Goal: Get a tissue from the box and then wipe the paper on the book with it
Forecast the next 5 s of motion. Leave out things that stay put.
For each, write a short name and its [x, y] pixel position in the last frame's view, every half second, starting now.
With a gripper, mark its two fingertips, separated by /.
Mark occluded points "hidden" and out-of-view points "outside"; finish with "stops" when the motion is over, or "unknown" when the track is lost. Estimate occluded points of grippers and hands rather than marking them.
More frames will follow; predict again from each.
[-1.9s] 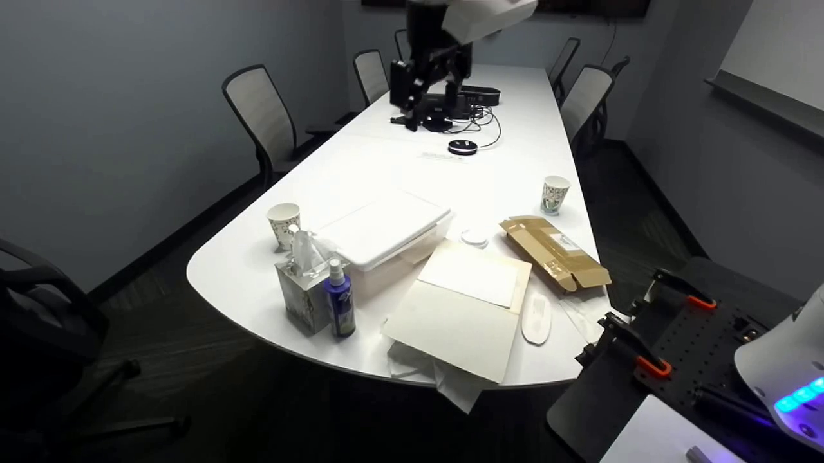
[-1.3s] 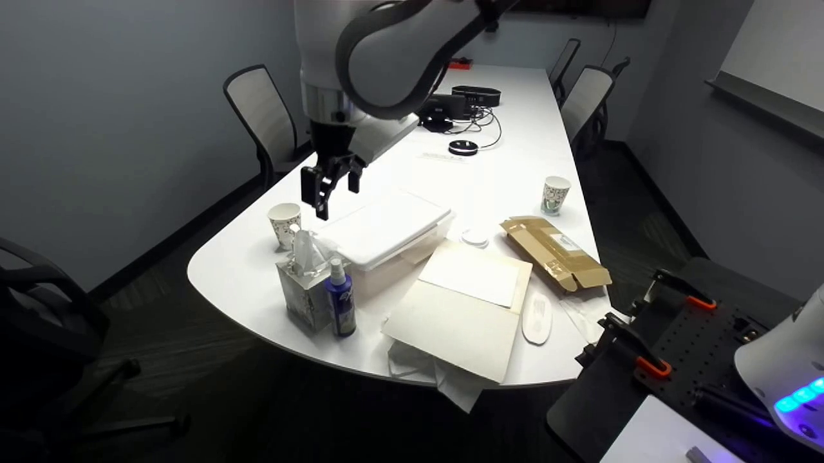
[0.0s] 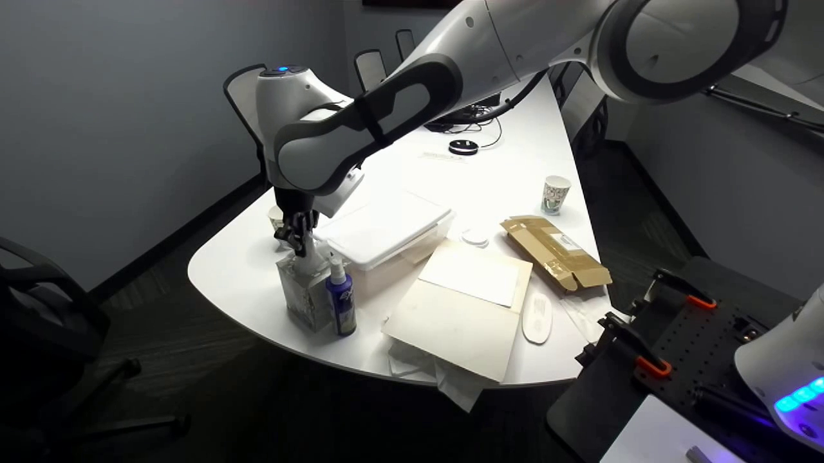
white tissue: [306, 257] [299, 242] [292, 226] [299, 186] [340, 172] [409, 200] [455, 245] [463, 265] [462, 271] [461, 278] [459, 286]
gripper: [306, 249]/[301, 256] [301, 240]/[301, 240] [281, 202]/[280, 202] [278, 144]/[277, 144] [329, 119]/[328, 120] [398, 152]/[397, 152] [453, 211]/[452, 212] [460, 218]/[459, 218] [470, 232]/[470, 232] [479, 248]/[478, 248] [474, 270]/[473, 270]

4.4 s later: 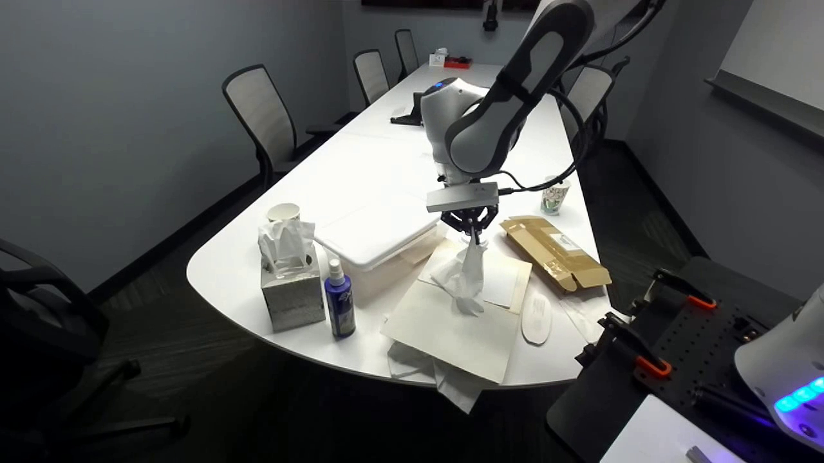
white tissue: [461, 277] [459, 284] [450, 281] [457, 276] [470, 292] [461, 302] [455, 289] [474, 282] [504, 283] [511, 277] [480, 272]
white sheet of paper: [470, 275] [467, 276] [466, 275] [481, 272] [494, 286] [495, 297] stops
gripper: [477, 243]/[476, 243] [478, 269]/[477, 269] [454, 266]/[454, 266] [471, 257]/[470, 257] [485, 272]/[485, 273] [466, 284]/[465, 284] [460, 260]/[459, 260] [497, 237]/[496, 237] [544, 253]/[543, 253] [519, 240]/[518, 240] [457, 251]/[456, 251]

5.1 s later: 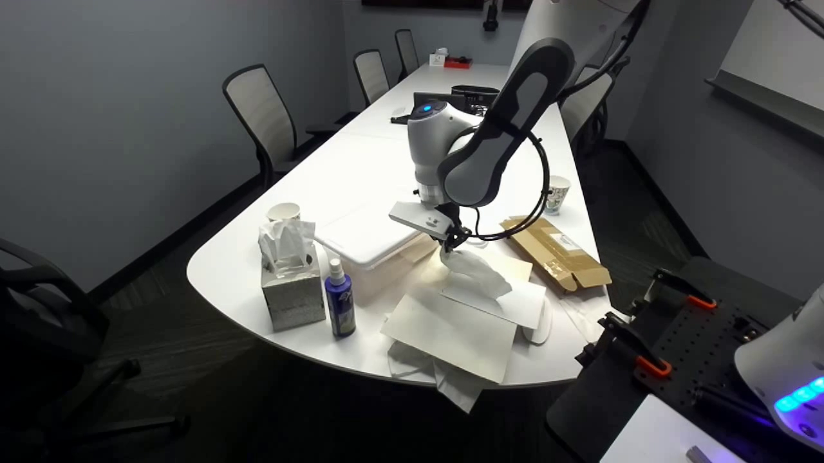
white tissue: [475, 271] [464, 287] [512, 293] [522, 281] [493, 267] [456, 265] [441, 265] [431, 266] [402, 266] [379, 284] [381, 299]
gripper: [451, 254]/[450, 254] [441, 270]/[440, 270] [501, 270]/[500, 270] [514, 247]/[513, 247] [473, 237]/[472, 237] [431, 239]/[431, 238] [420, 248]/[419, 248] [425, 239]/[424, 239] [398, 228]/[398, 228] [381, 241]/[380, 241] [383, 258]/[382, 257]

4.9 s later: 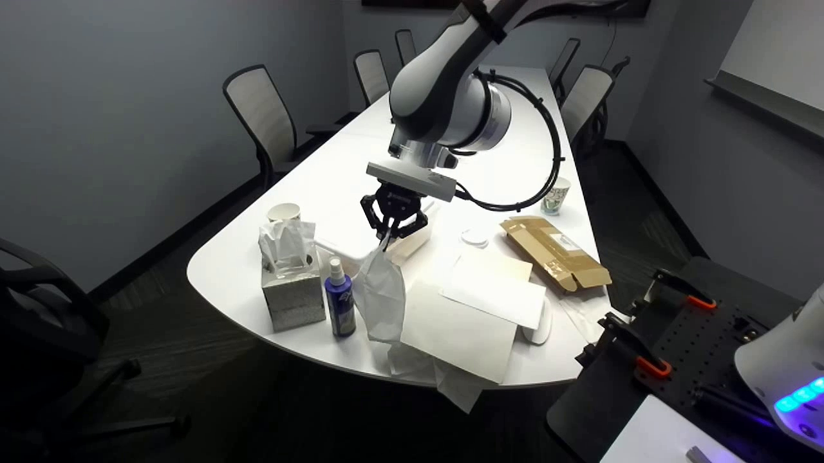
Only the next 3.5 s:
white tissue: [380, 292] [382, 315] [377, 325] [372, 320] [368, 313] [371, 313] [371, 322] [371, 324]
gripper: [382, 252]/[381, 251] [386, 276]/[385, 276] [380, 283]/[379, 283] [376, 281]/[376, 281] [371, 279]/[359, 275] [385, 226]/[351, 211] [453, 170]/[410, 165] unknown

